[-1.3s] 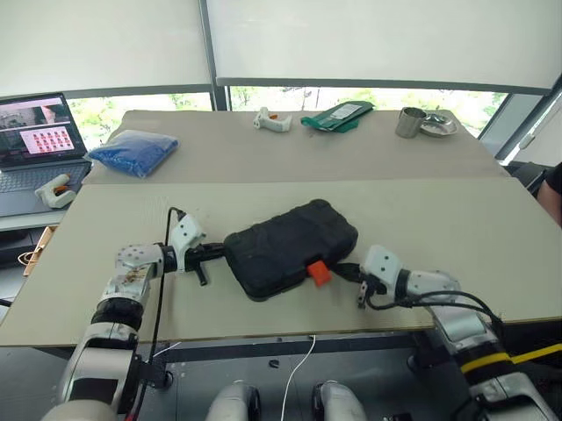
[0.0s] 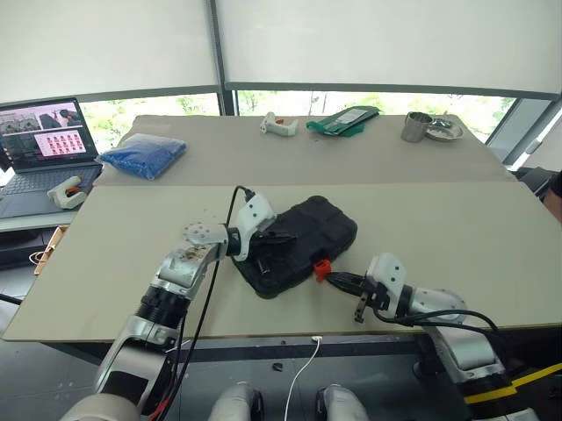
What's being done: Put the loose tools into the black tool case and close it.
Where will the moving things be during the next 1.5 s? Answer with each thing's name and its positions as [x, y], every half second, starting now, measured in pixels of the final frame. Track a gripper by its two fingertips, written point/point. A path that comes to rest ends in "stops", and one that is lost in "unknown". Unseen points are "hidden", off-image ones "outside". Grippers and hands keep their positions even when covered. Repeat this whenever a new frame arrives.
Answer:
right gripper: [326, 278]/[327, 275] [315, 277]/[316, 275] [313, 275]/[314, 272] [315, 269]/[316, 267]

